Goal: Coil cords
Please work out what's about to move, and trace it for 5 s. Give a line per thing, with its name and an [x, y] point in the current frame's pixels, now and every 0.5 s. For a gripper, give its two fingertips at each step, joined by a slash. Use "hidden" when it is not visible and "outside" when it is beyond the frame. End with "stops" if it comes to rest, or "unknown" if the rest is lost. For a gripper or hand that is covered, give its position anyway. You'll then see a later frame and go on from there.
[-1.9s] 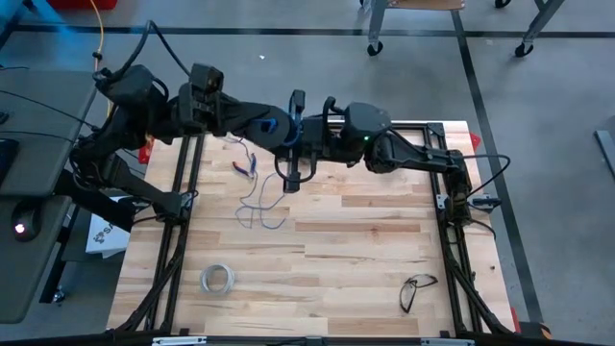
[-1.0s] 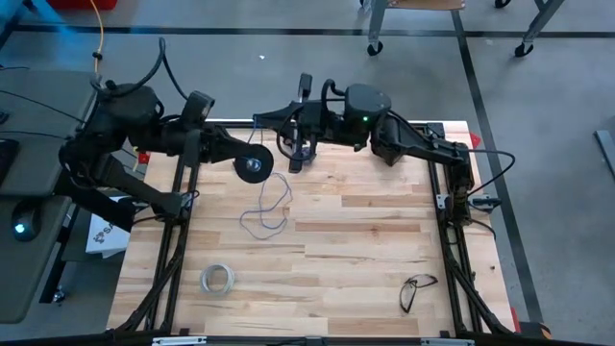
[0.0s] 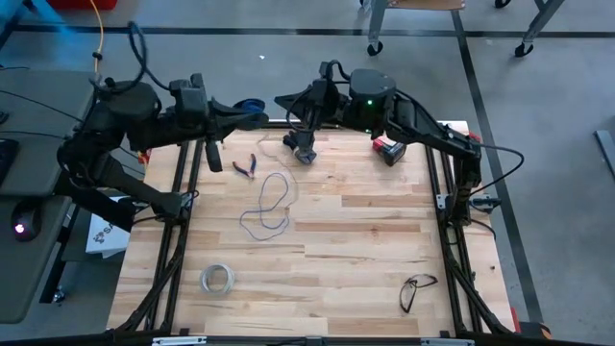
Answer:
black spool of blue wire: [250, 113] [244, 89] [244, 85] [252, 85] [254, 86] [264, 118] [268, 144] [259, 160] [254, 164] [252, 153] [252, 128]
robot's left gripper: [253, 115]/[253, 115] [242, 87]/[242, 88] [240, 83]/[240, 83] [244, 78]/[244, 78] [248, 78]/[248, 78] [262, 108]/[262, 108] [271, 127]/[271, 127] [266, 147]/[266, 147] [257, 160]/[257, 160] [255, 146]/[255, 146] [255, 125]/[255, 125]
robot's right gripper: [275, 101]/[275, 101] [279, 121]/[281, 115] [266, 149]/[269, 132] [261, 152]/[263, 135] [262, 144]/[262, 143] [246, 152]/[246, 152] [245, 148]/[245, 148] [247, 143]/[247, 143] [254, 129]/[254, 129] [262, 123]/[262, 123] [274, 120]/[274, 120]

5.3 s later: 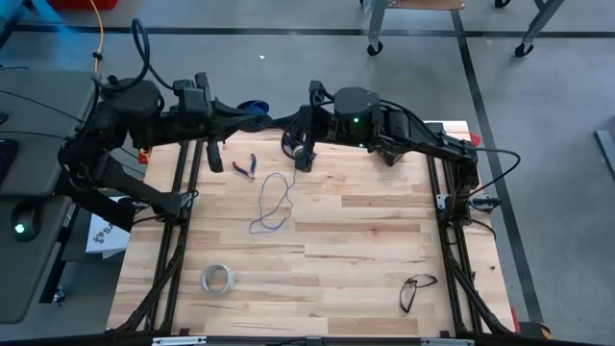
black spool of blue wire: [253, 116] [248, 105] [241, 96] [237, 93] [234, 90] [232, 88] [236, 89] [246, 94] [256, 113] [265, 133] [268, 128]
thin blue cord: [275, 192] [276, 189] [275, 185] [272, 182] [270, 180] [270, 179] [268, 180] [266, 184] [266, 187] stops
robot's left gripper: [256, 114]/[256, 114] [252, 106]/[252, 106] [243, 95]/[243, 95] [230, 88]/[230, 88] [228, 85]/[228, 85] [226, 83]/[226, 83] [226, 82]/[226, 83] [232, 81]/[232, 81] [253, 101]/[253, 101] [265, 116]/[265, 116] [261, 100]/[261, 100]
robot's right gripper: [273, 123]/[273, 123] [279, 117]/[279, 117] [280, 131]/[285, 115] [276, 146]/[279, 130] [272, 149]/[274, 134] [268, 151]/[269, 142] [272, 147]/[272, 139] [270, 146]/[270, 146] [245, 147]/[245, 147] [245, 140]/[245, 140] [246, 152]/[246, 152]

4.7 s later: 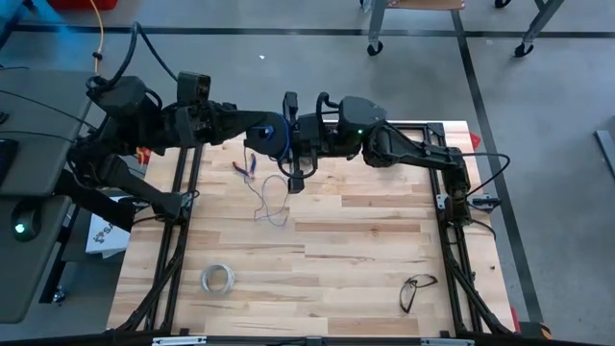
black spool of blue wire: [268, 135] [268, 123] [267, 144] [254, 157] [245, 142] [239, 113] [239, 98] [247, 93] [248, 92] [267, 97] [277, 101]
robot's left gripper: [267, 116]/[267, 116] [262, 101]/[262, 101] [271, 133]/[271, 133] [260, 153]/[260, 153] [251, 138]/[251, 138] [241, 115]/[241, 115] [240, 95]/[240, 95] [247, 90]/[247, 90] [247, 88]/[247, 88] [264, 91]/[264, 91] [272, 89]/[272, 89]
robot's right gripper: [245, 143]/[245, 143] [246, 152]/[246, 152] [246, 140]/[246, 140] [253, 116]/[253, 116] [265, 108]/[265, 108] [306, 138]/[307, 129] [282, 146]/[285, 132] [275, 139]/[279, 127] [276, 134]/[278, 129] [265, 139]/[265, 139] [253, 144]/[253, 143]

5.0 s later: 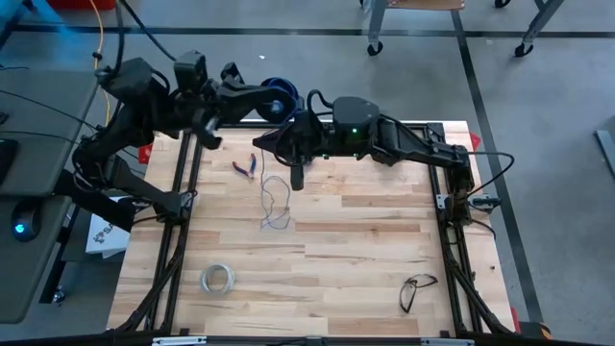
black spool of blue wire: [277, 101] [251, 93] [267, 107] [277, 137] [274, 156] [267, 169] [258, 157] [251, 136] [244, 119] [245, 107] [247, 98]
thin blue cord: [273, 188] [274, 188] [272, 193] [272, 195] [275, 198] [277, 195] [278, 193] [279, 190] [280, 185] [282, 180] [287, 175]
robot's left gripper: [272, 89]/[272, 89] [239, 80]/[239, 80] [250, 77]/[250, 77] [278, 120]/[278, 120] [280, 138]/[280, 138] [270, 161]/[270, 161] [263, 157]/[263, 157] [255, 133]/[255, 133] [251, 121]/[251, 121] [251, 109]/[251, 109] [252, 101]/[252, 101]
robot's right gripper: [253, 144]/[253, 143] [259, 150]/[259, 150] [247, 154]/[247, 154] [248, 150]/[248, 150] [255, 145]/[255, 145] [262, 139]/[262, 139] [267, 132]/[267, 132] [276, 125]/[276, 125] [280, 117]/[281, 112] [290, 133]/[295, 119] [290, 140]/[293, 127]

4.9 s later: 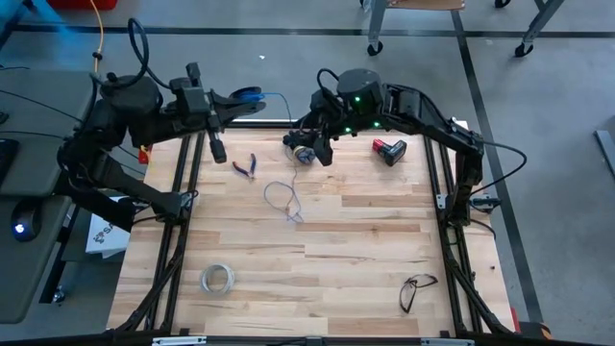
black spool of blue wire: [247, 99] [248, 92] [246, 90] [246, 89] [246, 88] [244, 86] [246, 87] [249, 90] [251, 93] stops
thin blue cord: [285, 176] [294, 171] [298, 167] stops
robot's left gripper: [252, 104]/[252, 104] [252, 95]/[252, 95] [251, 91]/[251, 91] [250, 90]/[250, 90] [250, 89]/[250, 90] [249, 87]/[249, 87] [249, 88]/[249, 88] [251, 91]/[251, 91] [251, 91]/[251, 91] [256, 96]/[256, 96] [257, 94]/[257, 94]
robot's right gripper: [290, 141]/[292, 128] [290, 139]/[293, 125] [291, 140]/[293, 125] [293, 136]/[295, 123] [292, 128]/[293, 116] [294, 123]/[296, 113] [292, 127]/[293, 118] [295, 135]/[296, 126] [301, 131]/[301, 121] stops

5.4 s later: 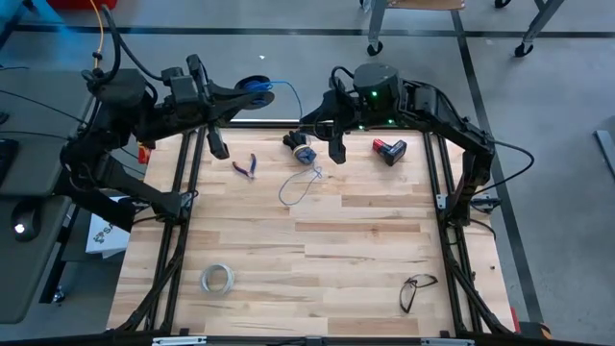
black spool of blue wire: [254, 92] [256, 93] [267, 107] [278, 116] [285, 109] [278, 109] [271, 110] [261, 106] [250, 100] [247, 104] [261, 111]
thin blue cord: [300, 165] [292, 171] [268, 187] [257, 193] [255, 216] [265, 221] [276, 226] [282, 222] [287, 216] stops
robot's left gripper: [256, 93]/[256, 93] [256, 88]/[256, 88] [252, 87]/[252, 87] [272, 100]/[272, 100] [279, 88]/[279, 88] [270, 100]/[270, 100] [266, 106]/[266, 106] [258, 84]/[258, 84] [244, 93]/[244, 93] [244, 96]/[244, 96] [251, 101]/[251, 101]
robot's right gripper: [300, 131]/[300, 123] [291, 139]/[291, 138] [254, 162]/[254, 162] [247, 168]/[247, 168] [246, 171]/[246, 171] [247, 174]/[247, 174] [260, 181]/[260, 181] [264, 178]/[264, 178] [273, 158]/[275, 141] [280, 140]/[285, 121] [303, 151]/[303, 131]

